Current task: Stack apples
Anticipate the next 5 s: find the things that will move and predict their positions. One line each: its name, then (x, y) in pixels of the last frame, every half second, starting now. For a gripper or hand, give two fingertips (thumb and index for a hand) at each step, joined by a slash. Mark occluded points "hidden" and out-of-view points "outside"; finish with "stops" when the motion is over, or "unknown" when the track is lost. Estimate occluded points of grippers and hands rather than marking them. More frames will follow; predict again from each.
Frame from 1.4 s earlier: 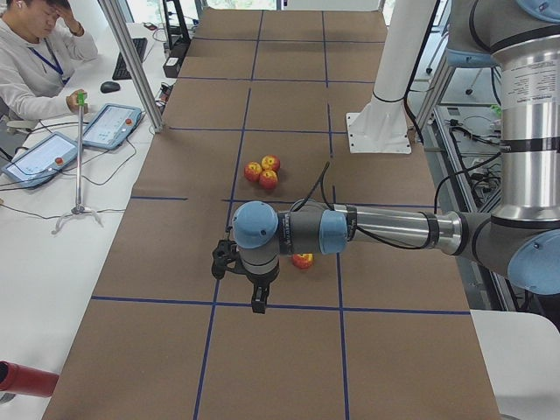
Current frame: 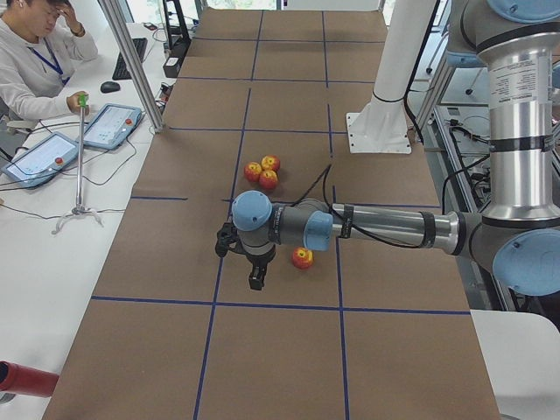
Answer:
red-yellow apple: (303, 257) (303, 257) (303, 257) (303, 257) (303, 257) (293, 230) (283, 201) (270, 173) (264, 166) (263, 163) (263, 161)
black robot gripper: (255, 289)/(259, 273) (270, 275)/(273, 260) (285, 261)/(286, 247) (292, 264)/(293, 250) (298, 270)/(298, 255) (290, 244)/(290, 230) (282, 215)/(281, 202) (270, 186)/(268, 174) (266, 177)/(263, 166) (264, 173)/(261, 163) (264, 171)/(261, 161)
human hand on the left: (84, 93)/(87, 97) (84, 93)/(88, 97) (84, 93)/(88, 97) (84, 93)/(88, 97) (84, 93)/(88, 97) (84, 93)/(88, 97) (84, 93)/(88, 97) (84, 93)/(88, 98) (82, 92)/(87, 97) (72, 73)/(74, 74) (56, 41)/(53, 37)
human hand on the right: (62, 14)/(55, 6) (63, 14)/(56, 6) (63, 14)/(57, 6) (64, 14)/(58, 7) (65, 15)/(60, 7) (67, 15)/(63, 7) (68, 14)/(67, 6) (69, 13)/(68, 5) (70, 13)/(69, 6) (69, 11)/(68, 9) (69, 6)/(67, 11)

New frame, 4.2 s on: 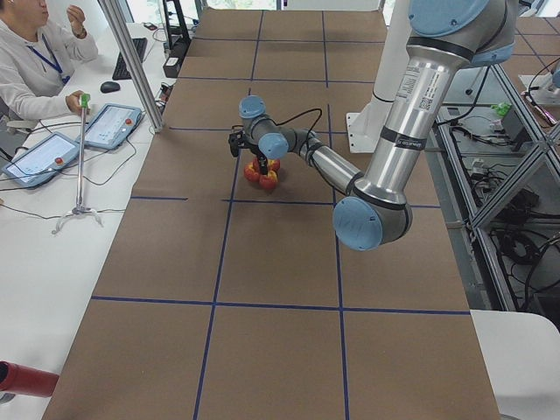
black robot gripper: (264, 174)/(262, 164) (264, 172)/(261, 162) (264, 170)/(261, 161) (261, 168)/(260, 158) (259, 166)/(259, 156) (256, 185)/(258, 173) (253, 238)/(256, 224) (253, 279)/(258, 263) (253, 315)/(259, 297) stops
human hand on the left: (81, 92)/(86, 96) (65, 60)/(65, 59) (50, 31)/(46, 25) (44, 32)/(39, 26) (39, 33)/(31, 27) (37, 32)/(31, 25) (41, 27)/(40, 21) (40, 28)/(39, 22) stops
human hand on the right: (70, 14)/(69, 7) (69, 9)/(68, 10) (68, 4)/(66, 12) (64, 5)/(63, 14) (59, 5)/(60, 16) (57, 9)/(58, 18) (58, 19)/(57, 23) (59, 19)/(56, 19) (60, 19)/(55, 15) (59, 17)/(54, 12) (58, 16)/(52, 10)

